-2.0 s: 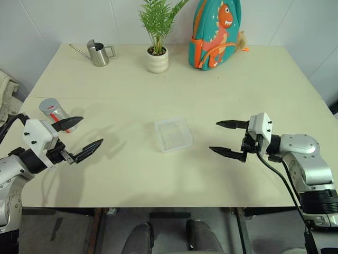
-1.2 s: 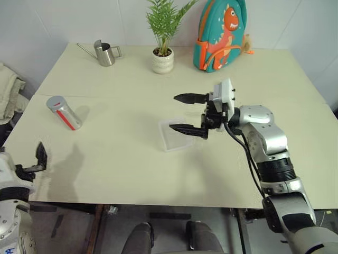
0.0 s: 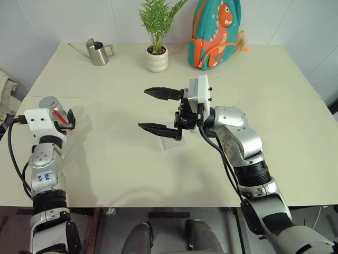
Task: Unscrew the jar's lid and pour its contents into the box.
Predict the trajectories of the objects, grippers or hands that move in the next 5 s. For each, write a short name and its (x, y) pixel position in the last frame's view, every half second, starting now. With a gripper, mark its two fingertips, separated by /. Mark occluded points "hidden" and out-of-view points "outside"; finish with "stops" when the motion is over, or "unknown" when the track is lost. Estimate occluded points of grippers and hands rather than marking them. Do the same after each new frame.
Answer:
silver jar with red stripe: (59, 115) (61, 114) (61, 115) (66, 117) (107, 112) (132, 122) (135, 122) (136, 128) (139, 137) (138, 135) (137, 134)
gray lid with red arrow: (49, 103) (51, 103) (50, 103) (59, 105) (100, 96) (127, 105) (130, 105) (133, 112) (135, 120) (135, 119) (134, 117)
left gripper: (29, 112)/(70, 108) (38, 112)/(71, 105) (43, 110)/(63, 103) (53, 106)/(71, 102) (109, 94)/(122, 104) (142, 103)/(148, 119) (146, 104)/(153, 118) (150, 112)/(156, 128) (156, 121)/(162, 140) (155, 119)/(160, 136) (154, 117)/(159, 133)
right gripper: (144, 91)/(138, 124) (146, 96)/(140, 128) (149, 104)/(144, 132) (152, 105)/(146, 133) (138, 88)/(129, 116) (128, 87)/(117, 113) (128, 94)/(119, 116) (127, 103)/(125, 123) (125, 109)/(130, 135) (122, 103)/(125, 131) (119, 98)/(119, 127)

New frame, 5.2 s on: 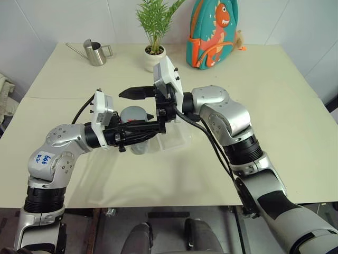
right gripper: (118, 95)/(117, 126) (147, 90)/(146, 119) (137, 96)/(139, 125) (128, 98)/(129, 128) (142, 90)/(142, 118) (146, 80)/(148, 110) (138, 85)/(140, 115) (130, 91)/(131, 121) (127, 95)/(127, 125) (140, 93)/(142, 121) (149, 87)/(152, 116)

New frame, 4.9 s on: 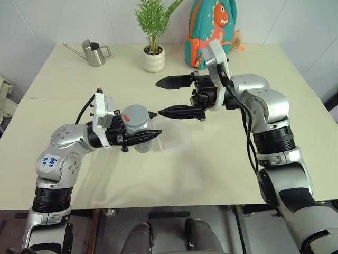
silver jar with red stripe: (139, 132) (140, 132) (140, 133) (138, 133) (134, 130) (135, 119) (148, 106) (164, 99) (173, 93) (168, 91) (116, 87)
gray lid with red arrow: (135, 115) (136, 116) (137, 117) (163, 98) (199, 102) (217, 119) (221, 120) (223, 121) (223, 121) (223, 121) (220, 120)
left gripper: (158, 115)/(162, 131) (158, 115)/(162, 132) (159, 116)/(163, 132) (156, 117)/(161, 134) (152, 114)/(157, 130) (149, 106)/(155, 120) (155, 99)/(162, 102) (174, 101)/(177, 91) (187, 105)/(193, 96) (181, 100)/(187, 90) (118, 83)/(132, 77)
right gripper: (155, 84)/(158, 112) (124, 98)/(129, 130) (123, 103)/(127, 130) (155, 88)/(152, 103) (198, 90)/(189, 99) (218, 109)/(207, 121) (214, 120)/(207, 140) (212, 127)/(203, 147) (209, 126)/(199, 145) (206, 127)/(196, 146) (203, 128)/(194, 146)

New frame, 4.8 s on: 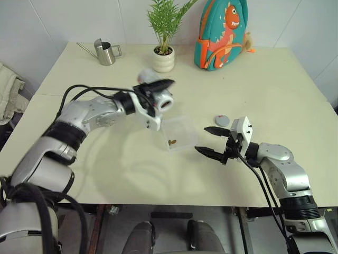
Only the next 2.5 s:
silver jar with red stripe: (156, 91) (73, 90) (55, 125) (46, 142) (43, 145) (42, 146)
gray lid with red arrow: (222, 121) (218, 120) (219, 120) (217, 120) (215, 120) (214, 119)
brown oval pill: (174, 142) (170, 141) (171, 142) (170, 142) (168, 142) (167, 142)
brown oval pill: (170, 142) (166, 142) (167, 142) (166, 143) (164, 143) (163, 143)
left gripper: (168, 94)/(175, 81) (62, 78)/(86, 79) (36, 113)/(70, 112) (22, 144)/(65, 141) (54, 153)/(84, 164) (88, 142)/(105, 165)
right gripper: (203, 129)/(194, 147) (202, 126)/(194, 145) (200, 121)/(192, 141) (199, 118)/(192, 140) (204, 115)/(198, 138) (211, 114)/(206, 137)

